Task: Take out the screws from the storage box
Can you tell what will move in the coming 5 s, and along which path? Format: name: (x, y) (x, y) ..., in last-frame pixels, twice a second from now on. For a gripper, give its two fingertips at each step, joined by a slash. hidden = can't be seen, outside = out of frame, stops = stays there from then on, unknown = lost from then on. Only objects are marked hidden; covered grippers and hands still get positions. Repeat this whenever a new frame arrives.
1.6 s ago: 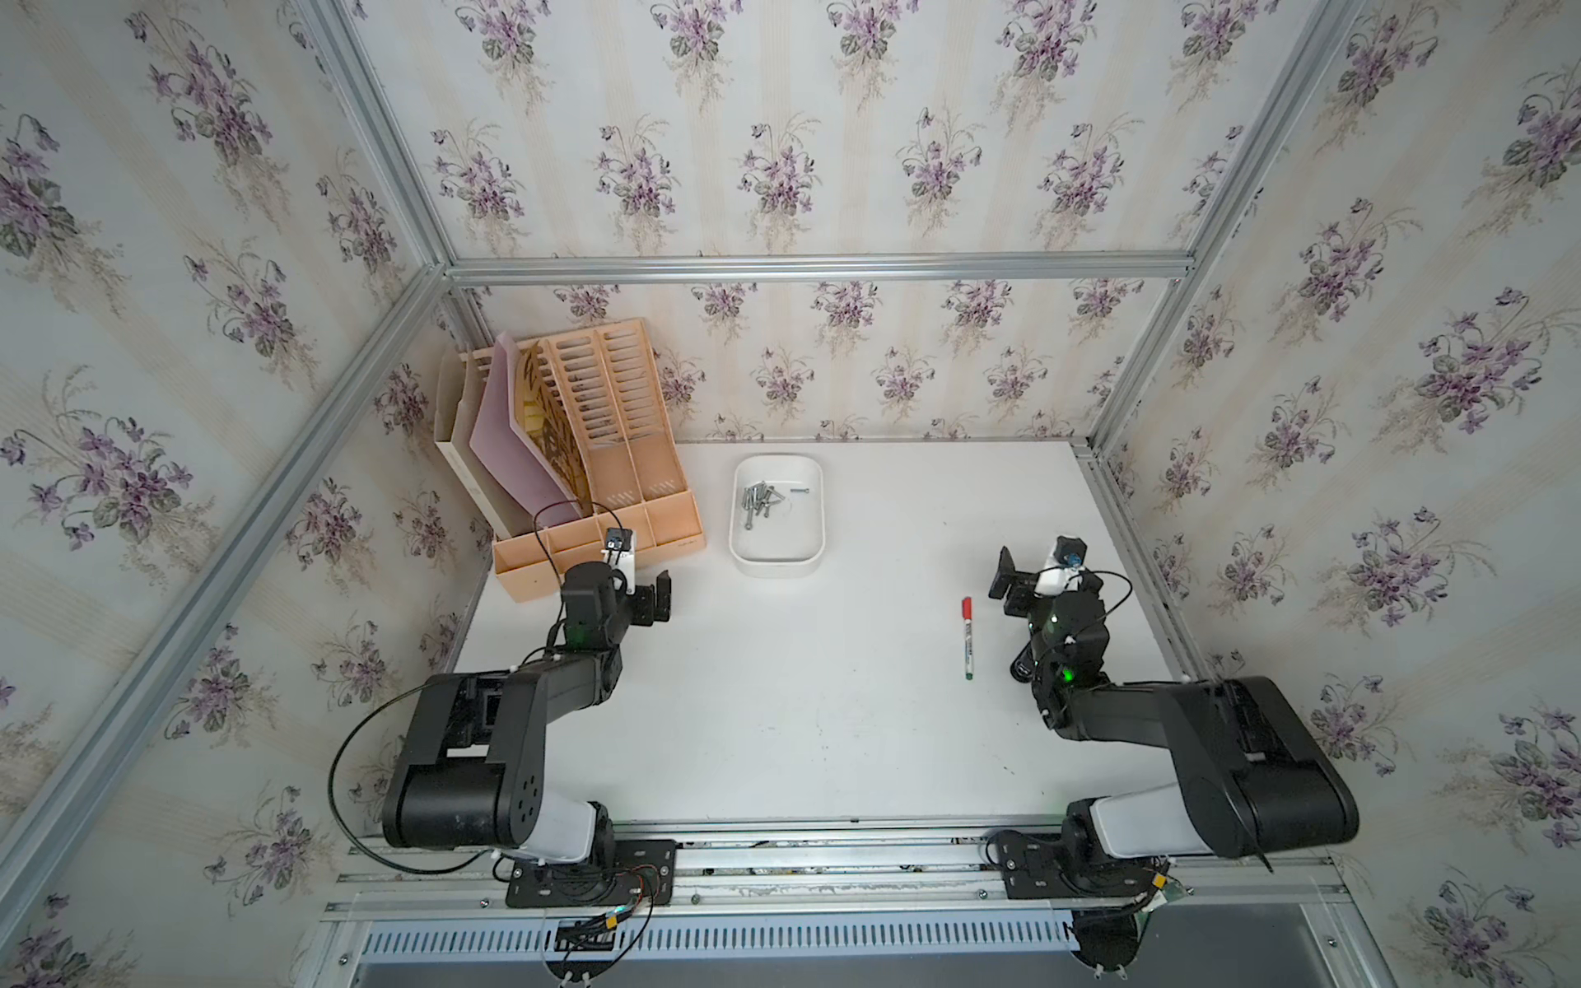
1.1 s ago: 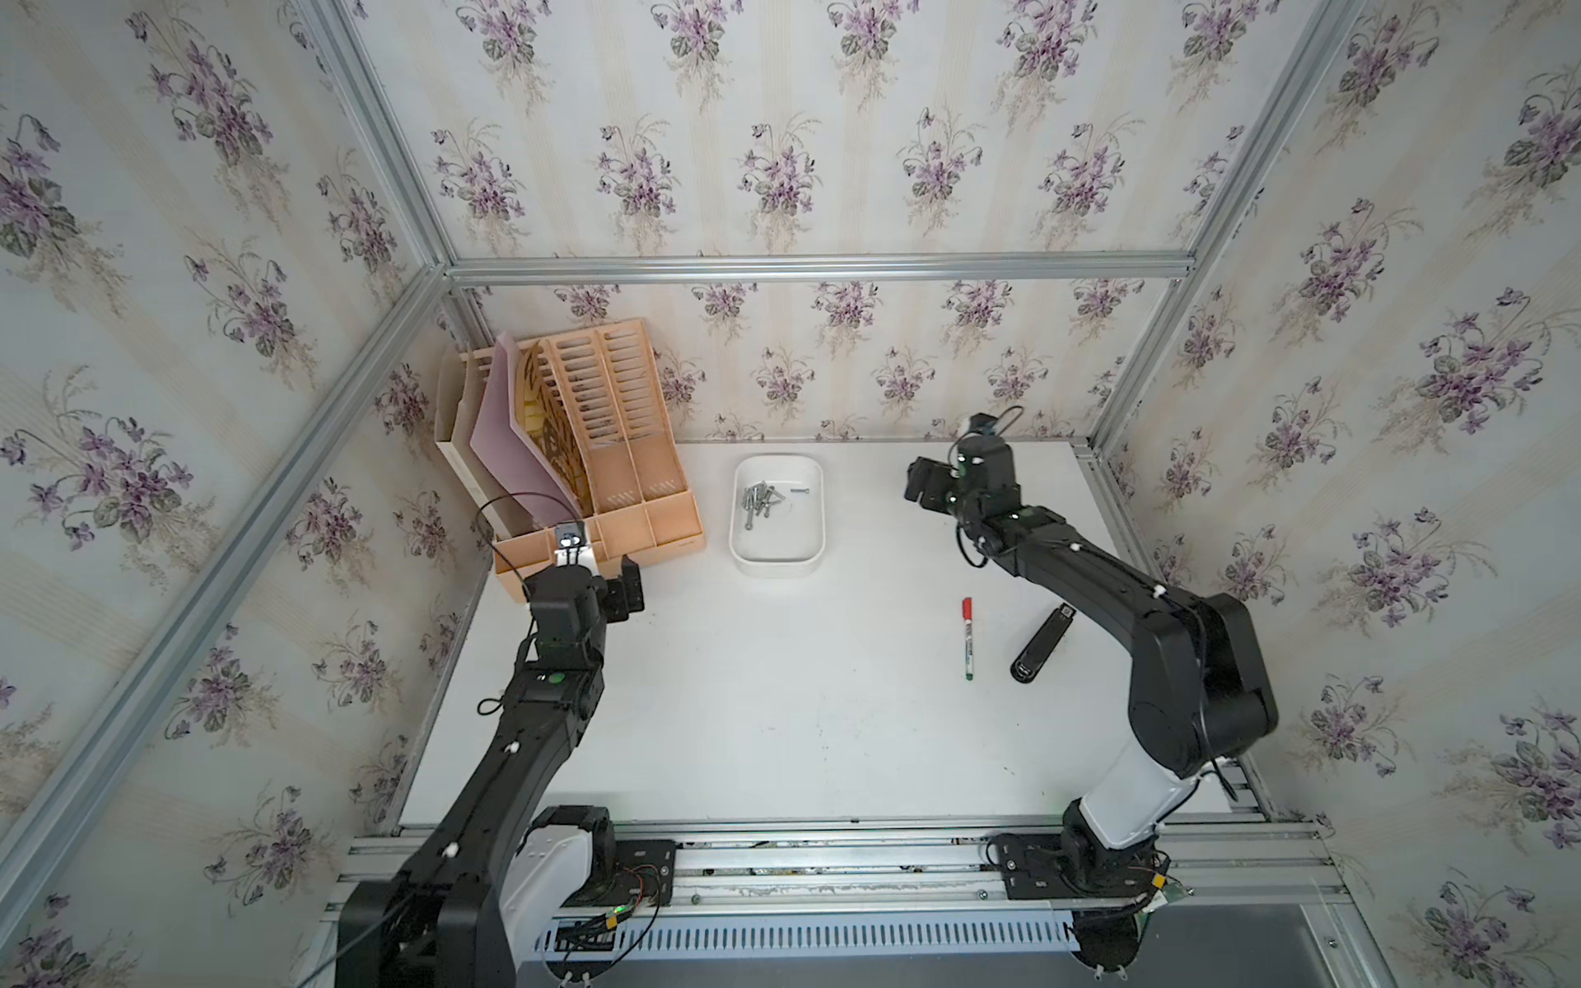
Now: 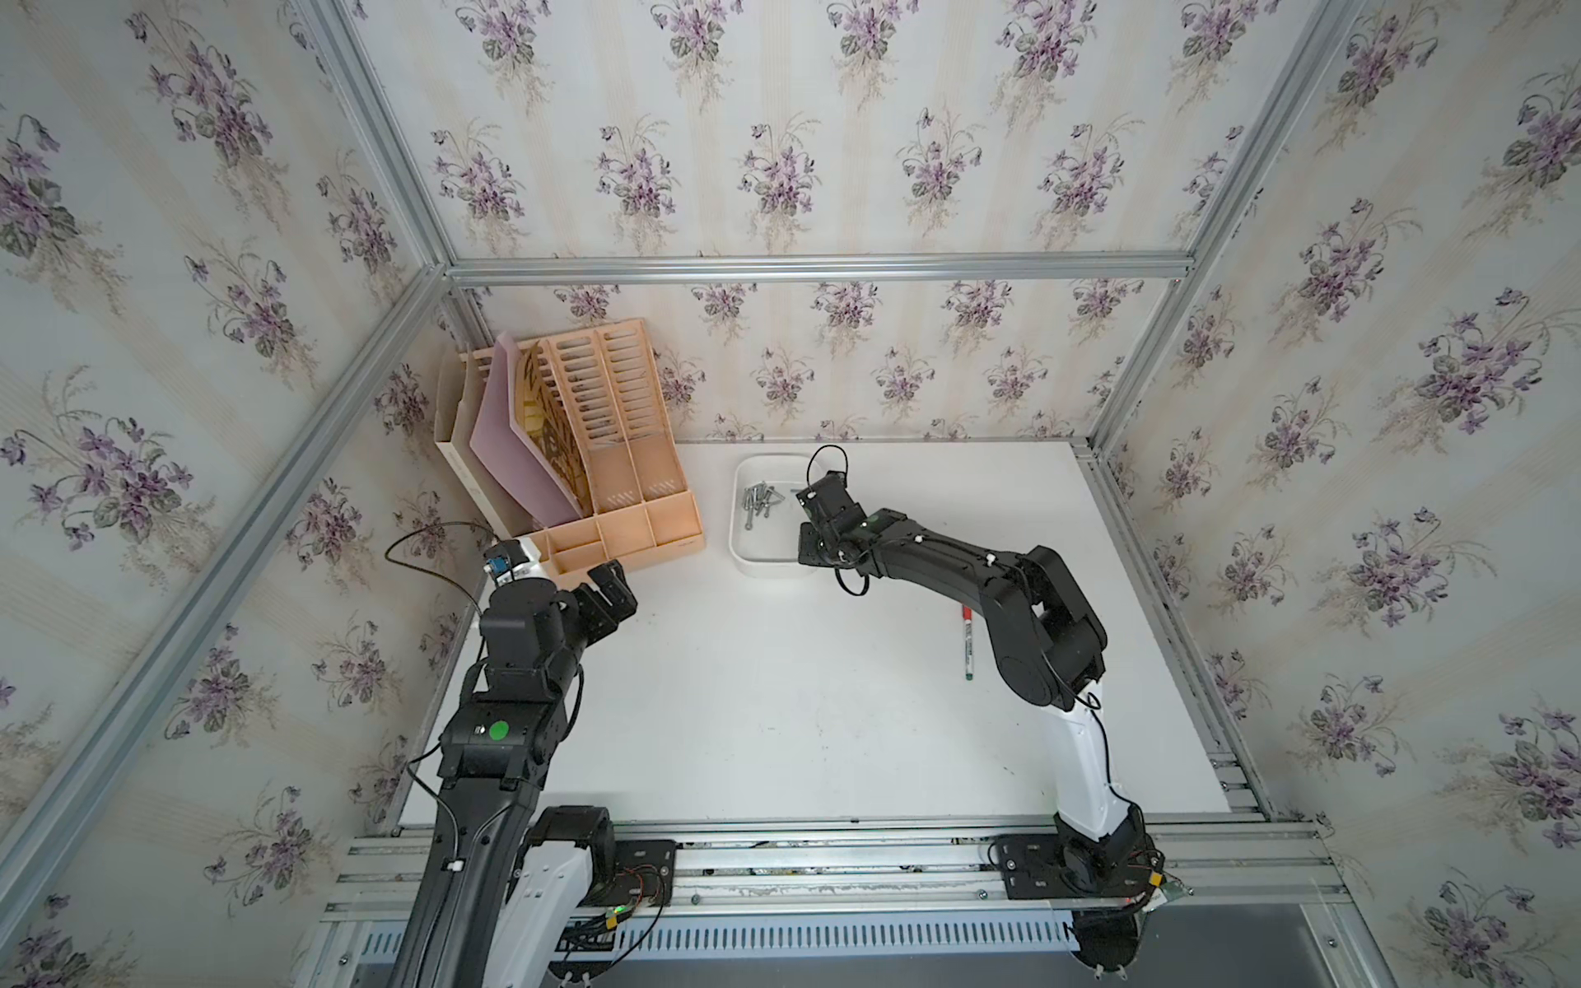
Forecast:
white storage box: (778, 511) (788, 534) (798, 556) (800, 614) (802, 665) (809, 691) (812, 703) stops
metal screw: (763, 499) (775, 520) (786, 542) (784, 595) (777, 639) (786, 656) (797, 663) (807, 665) (813, 667) (813, 667) hidden
metal screw: (761, 501) (772, 523) (783, 544) (782, 598) (775, 642) (783, 659) (794, 665) (804, 668) (810, 669) (810, 669) hidden
metal screw: (766, 504) (777, 525) (788, 547) (787, 602) (780, 645) (787, 664) (800, 672) (811, 674) (818, 674) (818, 674) hidden
robot's right gripper: (809, 545)/(823, 546) (822, 547)/(825, 547) (845, 570)/(849, 571) (855, 626)/(859, 627) (851, 683)/(855, 683) (865, 743)/(869, 745) (868, 762)/(872, 763) (856, 763)/(873, 767) (827, 729)/(882, 732) (859, 731)/(870, 731) (857, 736)/(861, 736)

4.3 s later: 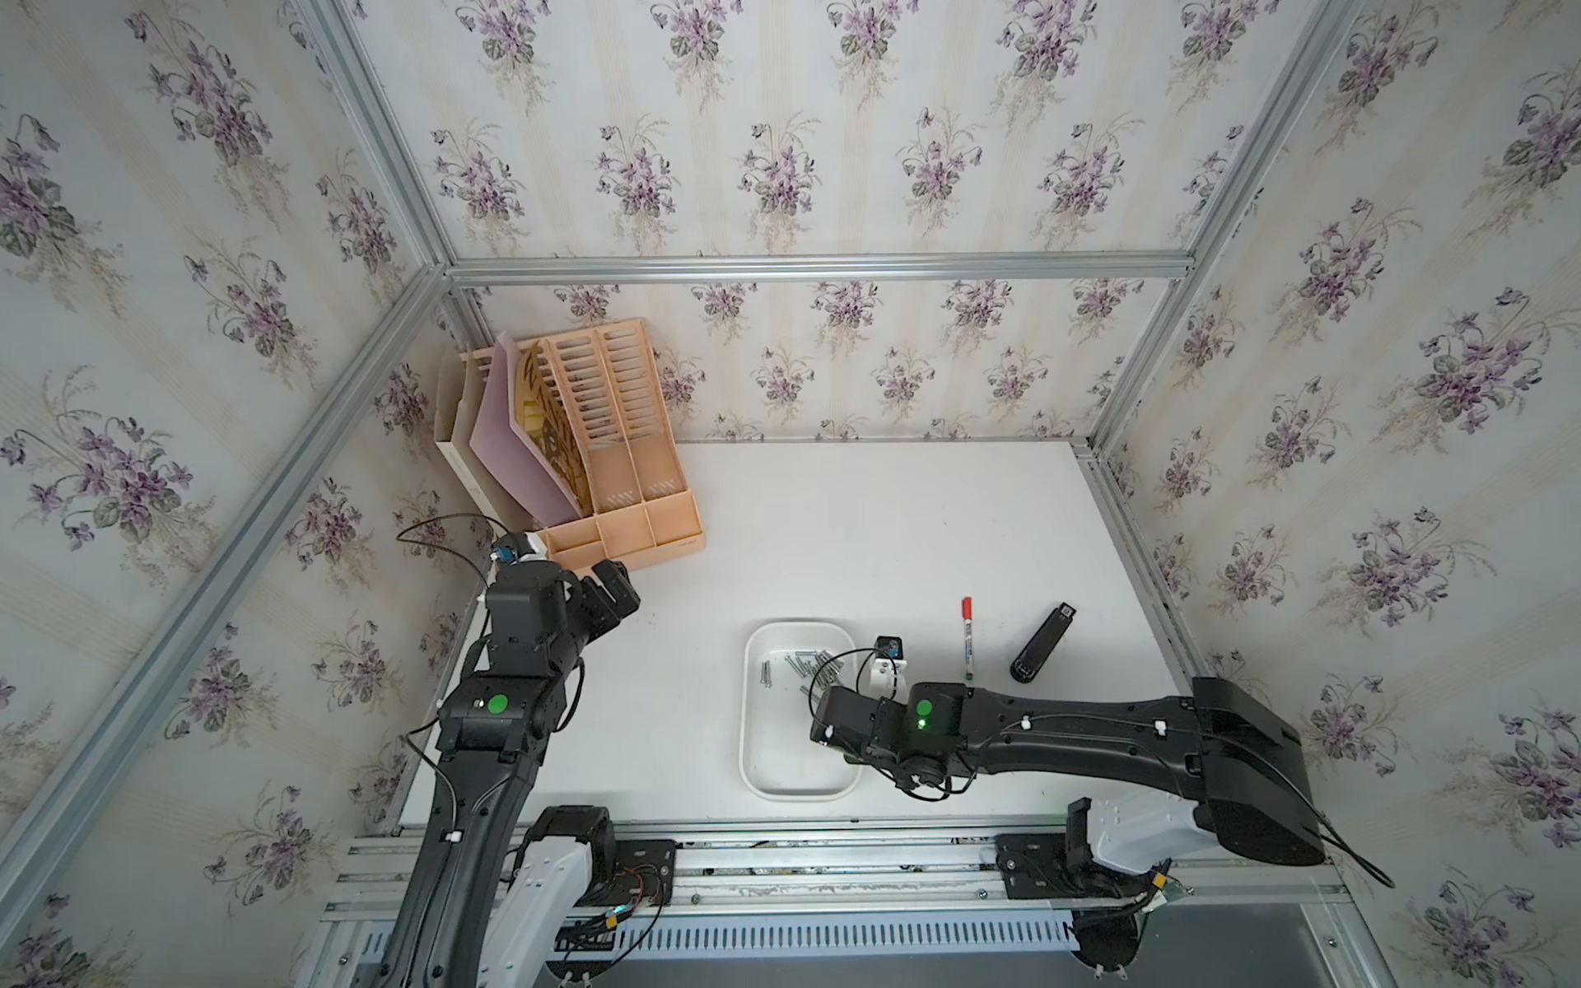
white storage box: (800, 709) (802, 709) (808, 713) (828, 728) (839, 738) (836, 736) (822, 728) stops
robot's left gripper: (568, 601)/(624, 564) (569, 601)/(625, 565) (570, 600)/(625, 564) (570, 599)/(626, 563) (572, 600)/(627, 564) (576, 601)/(632, 565) (579, 601)/(633, 565) (583, 599)/(637, 563) (607, 637)/(653, 596) (665, 658)/(710, 643) (663, 657)/(709, 642)
robot's right gripper: (853, 726)/(889, 728) (855, 733)/(859, 733) (862, 742)/(867, 743) (883, 746)/(888, 746) (898, 768)/(902, 768) (894, 764)/(898, 763) (878, 752)/(883, 752) (850, 732)/(892, 729) (803, 661)/(836, 655) (798, 677)/(820, 669) (790, 690)/(807, 682)

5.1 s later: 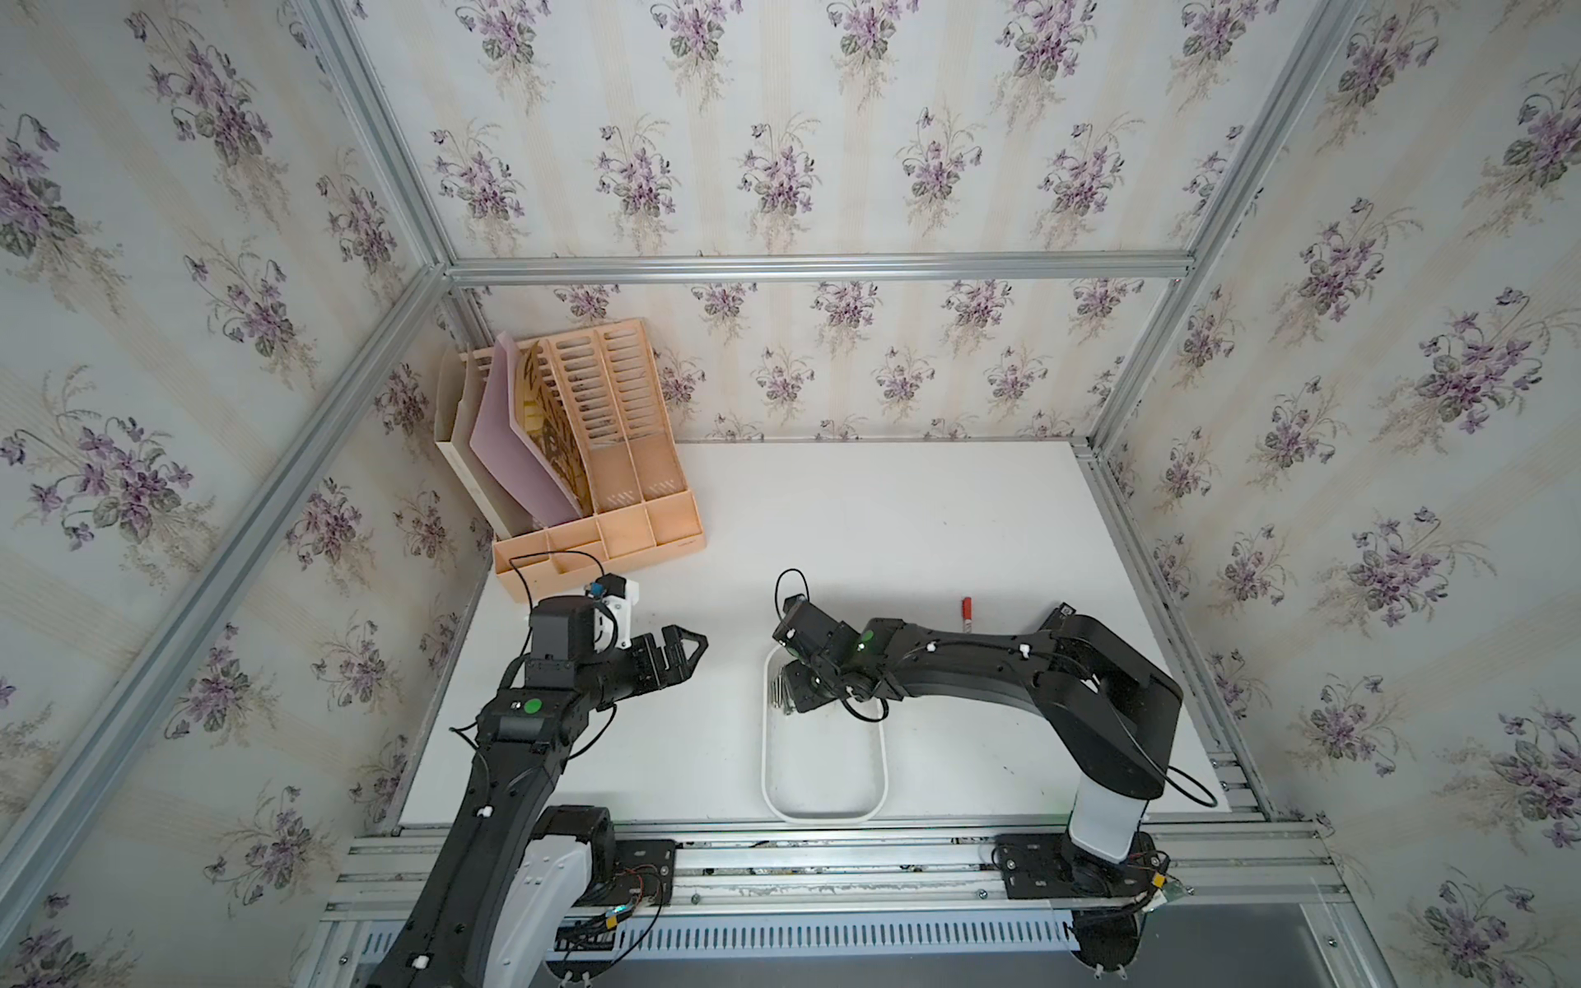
robot's right gripper: (795, 686)/(811, 679) (802, 677)/(808, 674) (810, 672)/(816, 670) (808, 671)/(814, 669) (806, 672)/(811, 669) (809, 674)/(815, 672) (805, 674)/(814, 671) (812, 673)/(817, 672) (832, 646)/(835, 646) (904, 630)/(907, 631) (886, 637)/(926, 642)

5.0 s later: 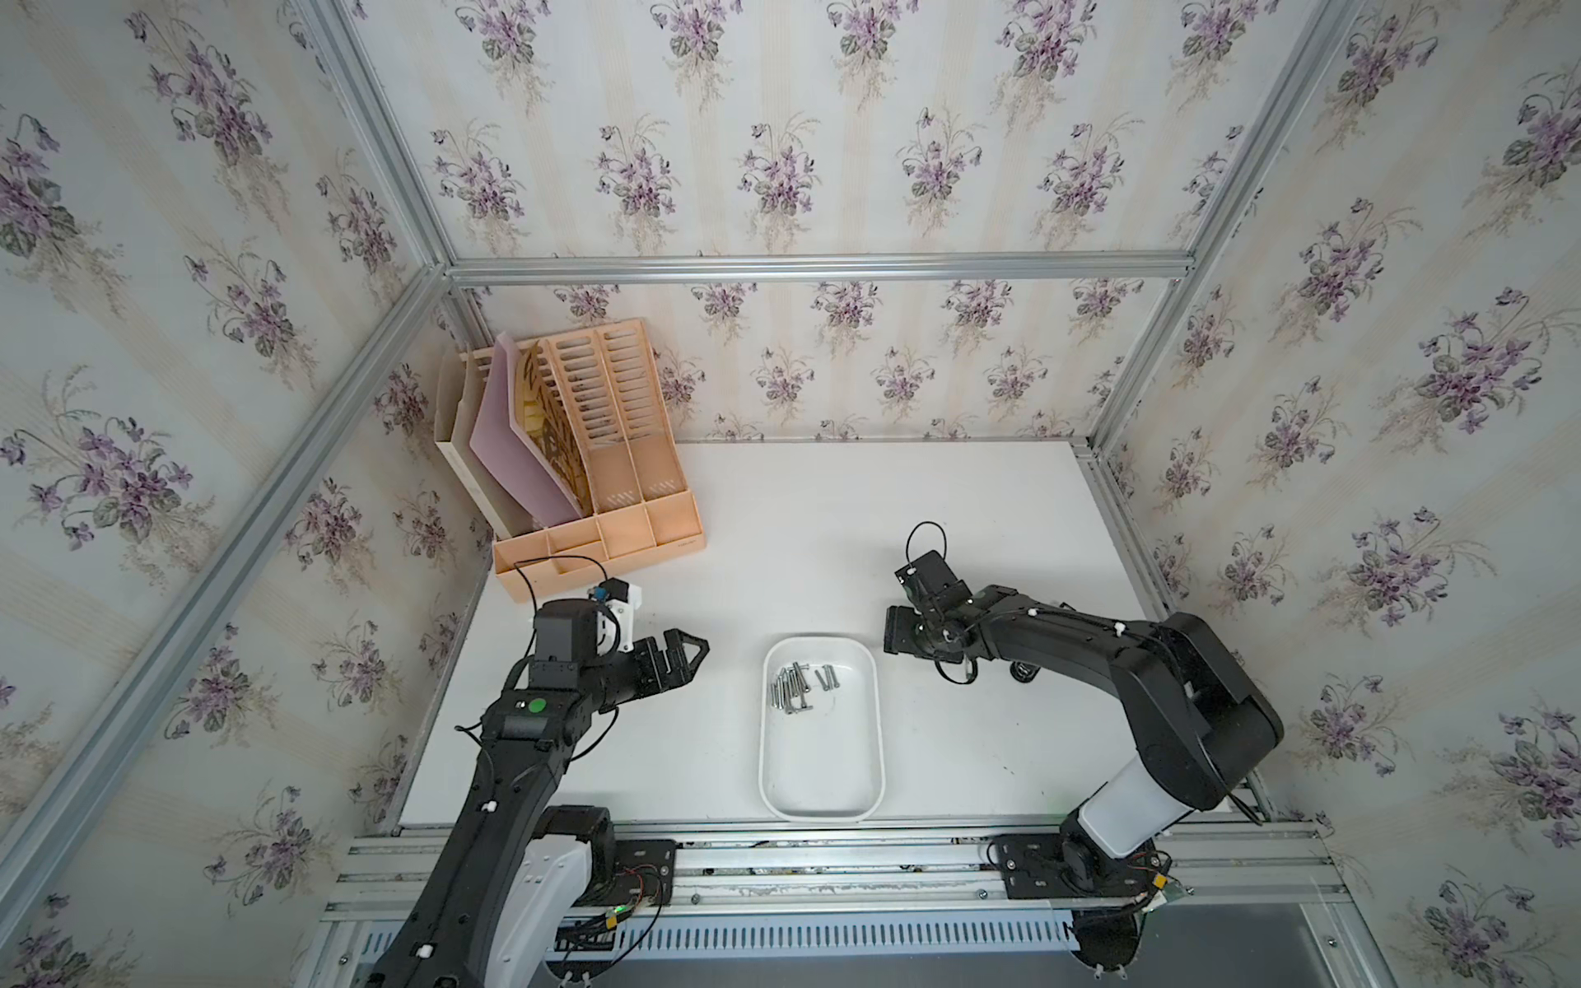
robot's left gripper: (664, 661)/(709, 646) (664, 662)/(709, 646) (664, 663)/(709, 646) (663, 663)/(709, 646) (663, 663)/(709, 646) (666, 659)/(712, 642) (687, 632)/(727, 612) (663, 631)/(705, 613) (681, 641)/(723, 627) (688, 649)/(732, 639) (689, 651)/(733, 639)
robot's right gripper: (886, 637)/(926, 643) (850, 635)/(872, 632) (799, 666)/(815, 658) (792, 681)/(806, 674) (800, 682)/(805, 679) (804, 675)/(806, 673) (801, 679)/(810, 675) (804, 675)/(808, 674) (839, 631)/(843, 630) (912, 627)/(916, 628) (909, 631)/(922, 634)

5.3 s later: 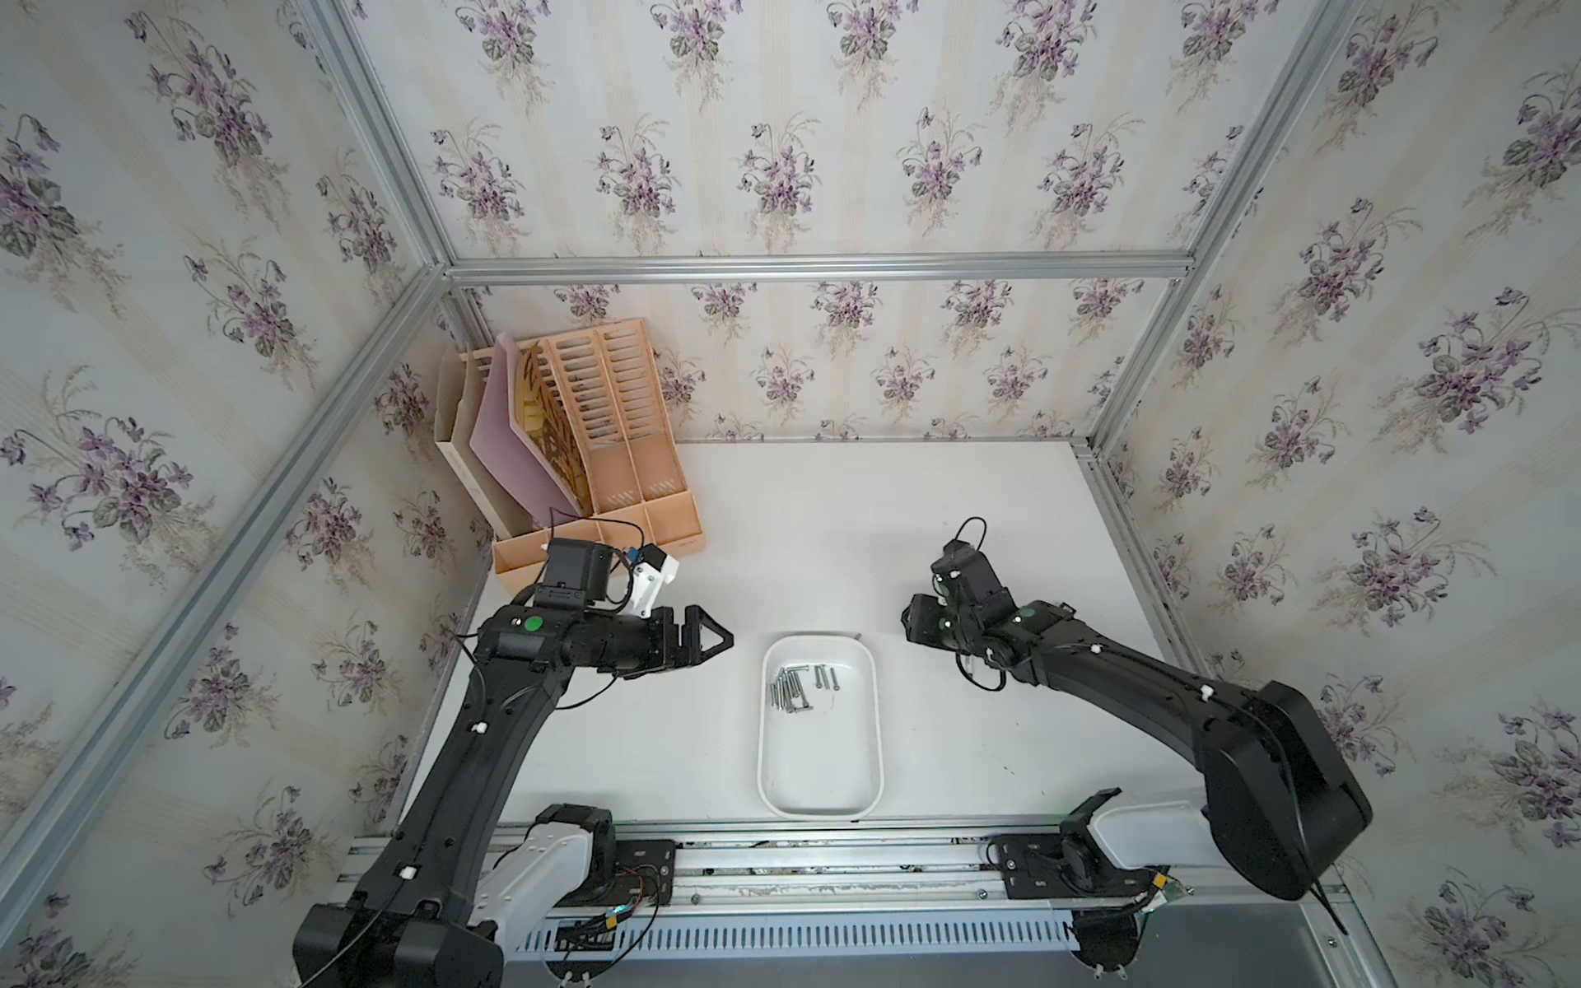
metal screw: hidden hidden (887, 585) (898, 596) (904, 607) (907, 615) hidden hidden (907, 615) (907, 615) hidden
metal screw: (798, 692) (798, 692) hidden hidden hidden hidden hidden hidden (909, 642) (909, 642) hidden
robot's right gripper: (902, 618)/(929, 623) (824, 644)/(839, 638) (796, 683)/(807, 677) (800, 695)/(811, 690) (803, 691)/(803, 691) (833, 659)/(834, 658) (900, 640)/(901, 641) (899, 641)/(915, 644) (908, 610)/(947, 618) (892, 598)/(944, 599) (810, 666)/(838, 649)

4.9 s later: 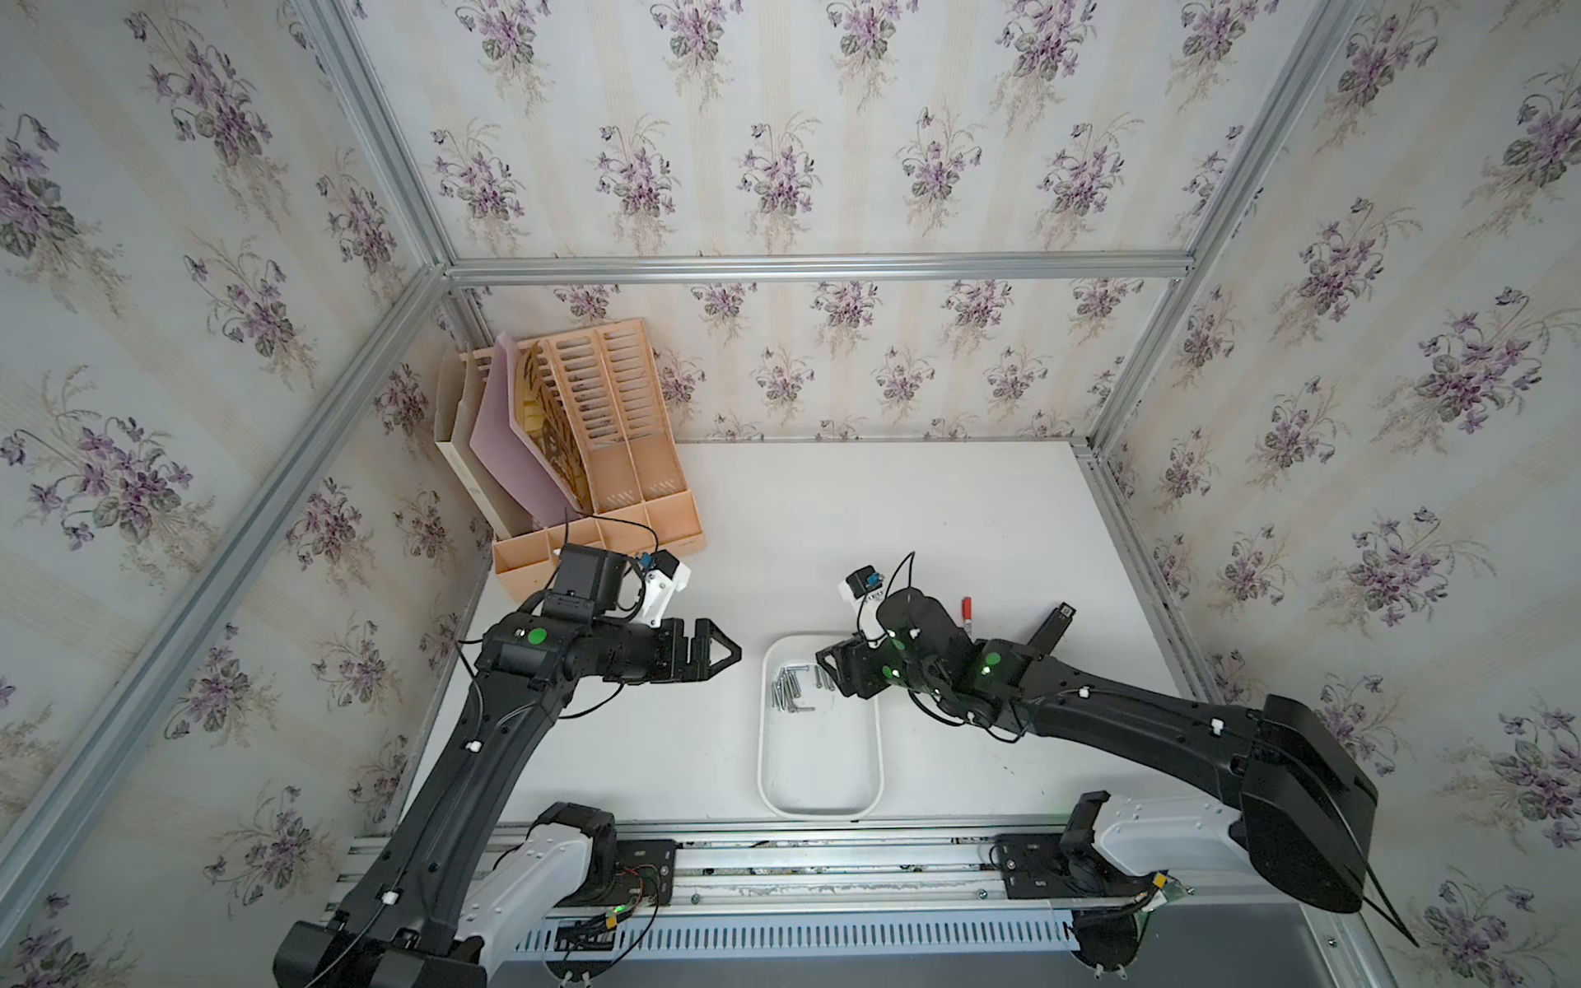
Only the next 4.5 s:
robot's right gripper: (818, 657)/(853, 638) (789, 688)/(806, 676) (795, 695)/(804, 689) (795, 692)/(801, 687) (802, 687)/(805, 686) (848, 640)/(850, 639) (896, 632)/(899, 632) (893, 643)/(896, 643) (886, 634)/(902, 635) (836, 645)/(850, 640)

